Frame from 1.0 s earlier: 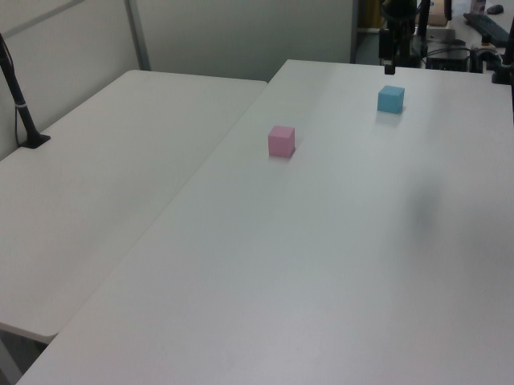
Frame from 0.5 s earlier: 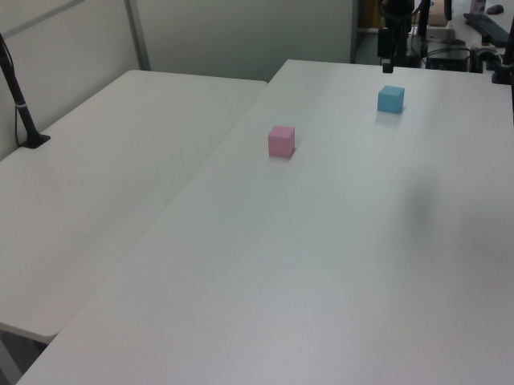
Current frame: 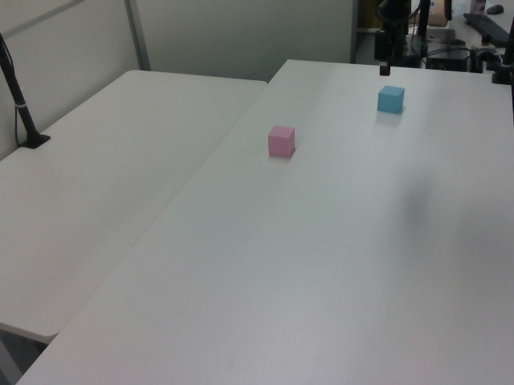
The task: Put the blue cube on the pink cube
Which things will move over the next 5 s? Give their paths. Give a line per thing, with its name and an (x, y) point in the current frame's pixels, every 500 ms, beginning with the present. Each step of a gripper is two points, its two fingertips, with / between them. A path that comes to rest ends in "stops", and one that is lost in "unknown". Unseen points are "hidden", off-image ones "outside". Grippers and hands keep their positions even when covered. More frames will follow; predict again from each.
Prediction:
blue cube: (391, 99) (391, 99) (391, 99) (391, 99) (391, 99) (388, 97) (370, 77) (324, 79) (291, 98) (284, 114) (282, 120)
gripper: (397, 59)/(385, 75) (392, 54)/(379, 70) (402, 66)/(388, 81) (396, 80)/(381, 94) (401, 84)/(388, 99) (398, 97)/(387, 110) (376, 80)/(367, 88) (324, 84)/(315, 91) (296, 102)/(286, 110) (288, 115)/(278, 124) (291, 117)/(278, 132)

